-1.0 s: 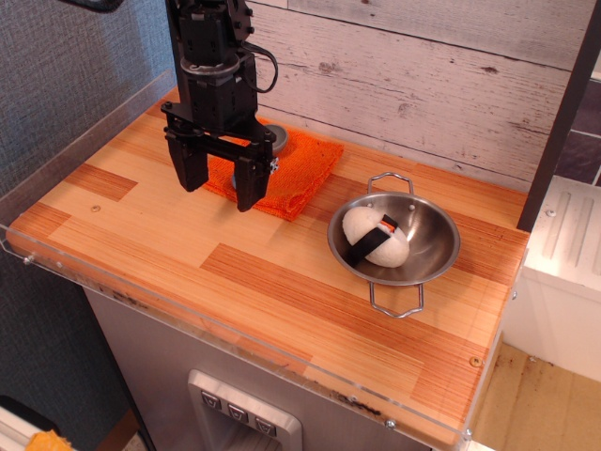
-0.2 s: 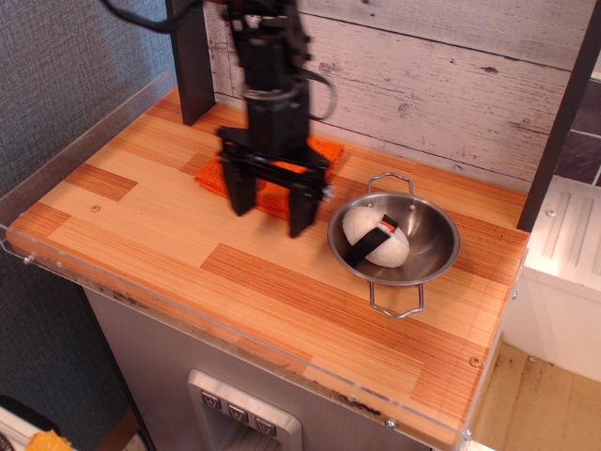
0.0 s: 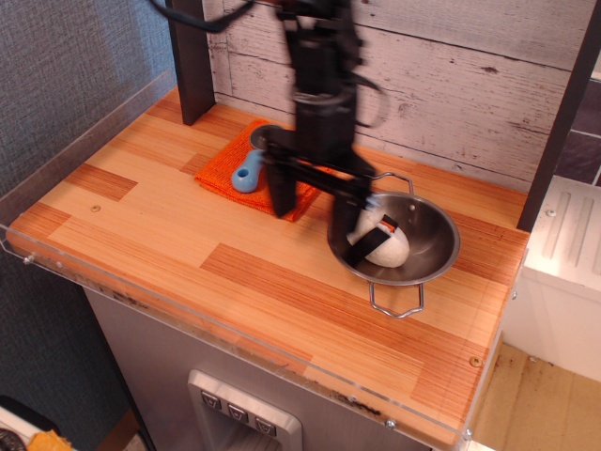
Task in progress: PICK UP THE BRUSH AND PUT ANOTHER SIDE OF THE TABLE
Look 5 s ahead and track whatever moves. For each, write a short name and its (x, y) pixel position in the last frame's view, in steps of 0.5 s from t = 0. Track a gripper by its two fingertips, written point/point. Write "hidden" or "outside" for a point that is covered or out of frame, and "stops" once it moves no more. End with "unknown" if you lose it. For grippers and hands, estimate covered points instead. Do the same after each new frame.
white toy sushi with black band: (377, 237) (380, 242) (370, 231) (368, 231) (309, 166) (158, 173) (57, 170) (60, 170) (76, 214) (78, 216) (81, 218)
steel bowl with two handles: (393, 240) (391, 238) (378, 230) stops
black robot gripper: (284, 211)/(339, 237) (326, 202)/(387, 238) (337, 235)/(392, 264) (343, 237)/(388, 262) (287, 176)/(327, 195) (137, 185)/(181, 200) (38, 180)/(84, 196) (40, 174)/(86, 187) (43, 178)/(98, 190) (86, 164)/(141, 179) (130, 151)/(185, 169)

